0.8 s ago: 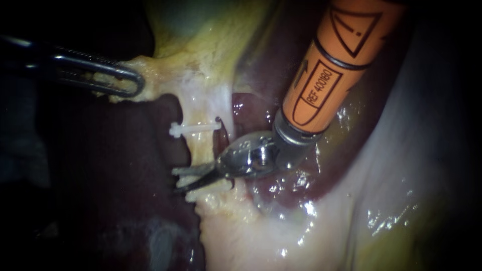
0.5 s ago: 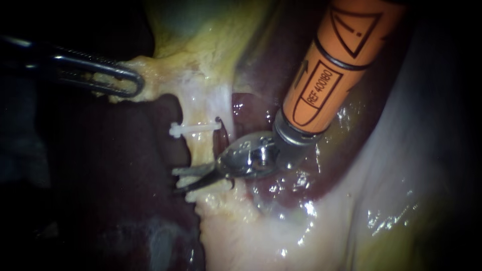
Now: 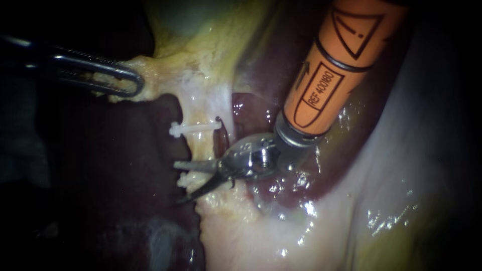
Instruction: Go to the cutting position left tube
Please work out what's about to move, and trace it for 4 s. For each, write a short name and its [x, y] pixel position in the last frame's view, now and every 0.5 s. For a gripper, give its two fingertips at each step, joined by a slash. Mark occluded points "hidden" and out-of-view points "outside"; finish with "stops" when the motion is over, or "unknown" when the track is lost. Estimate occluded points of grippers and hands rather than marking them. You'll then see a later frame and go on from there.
pale yellow tube with white clips: [202, 152] [200, 151] [200, 151] [200, 151] [200, 151] [199, 151] [197, 152] [189, 155] [186, 155]
right gripper: [174, 165]/[176, 203] [201, 165]/[204, 205] [203, 154]/[205, 193] [205, 142]/[206, 180] [194, 141]/[194, 178] [180, 142]/[179, 178] [166, 146]/[165, 180] [152, 153]/[152, 190] [144, 154]/[145, 193]

